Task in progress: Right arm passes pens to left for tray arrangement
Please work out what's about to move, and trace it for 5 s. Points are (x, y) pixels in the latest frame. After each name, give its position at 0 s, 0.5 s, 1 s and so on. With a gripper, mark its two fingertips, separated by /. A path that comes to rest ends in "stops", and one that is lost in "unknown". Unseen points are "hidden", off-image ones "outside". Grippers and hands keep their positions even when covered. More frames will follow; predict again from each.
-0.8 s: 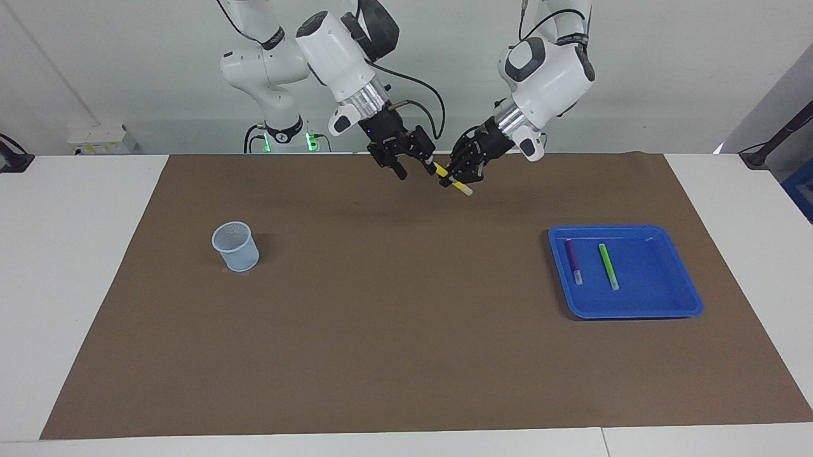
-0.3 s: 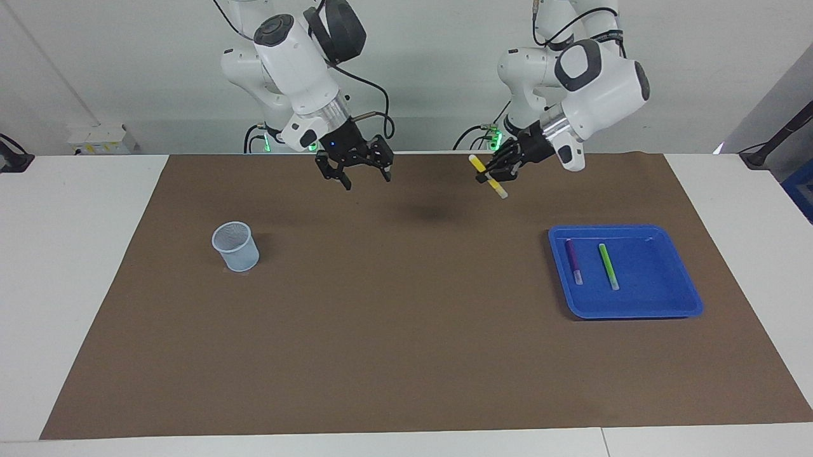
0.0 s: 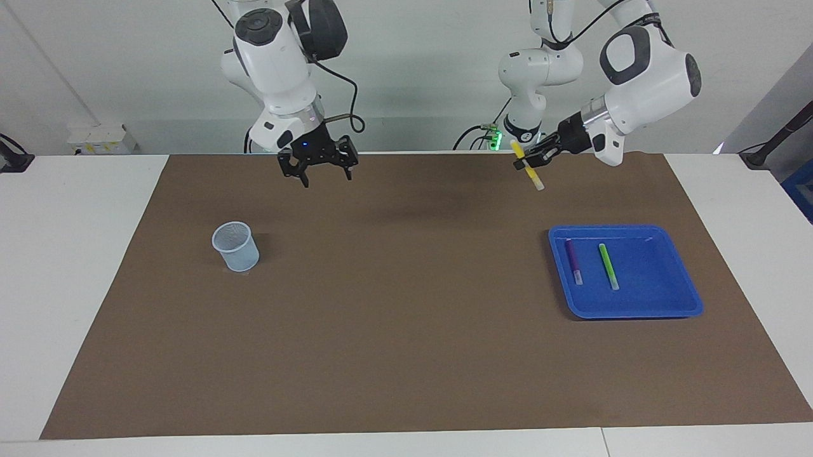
yellow pen: (527, 165) (578, 168) (619, 193) (632, 222) (635, 252) (637, 265) stops
robot's left gripper: (518, 166)/(521, 163) (568, 165)/(573, 165) (614, 188)/(621, 188) (627, 221)/(634, 221) (629, 252)/(636, 252) (630, 265)/(637, 265) (620, 265)/(649, 265) (625, 261)/(661, 261) (632, 239)/(670, 240) (609, 215)/(649, 214) (606, 193)/(647, 192)
robot's right gripper: (306, 185)/(346, 179) (237, 205)/(281, 195) (235, 204)/(278, 194) (203, 203)/(248, 196) (195, 199)/(240, 193) (182, 195)/(228, 190) (176, 192)/(222, 187) (176, 192)/(222, 187) (171, 191)/(218, 187) stops

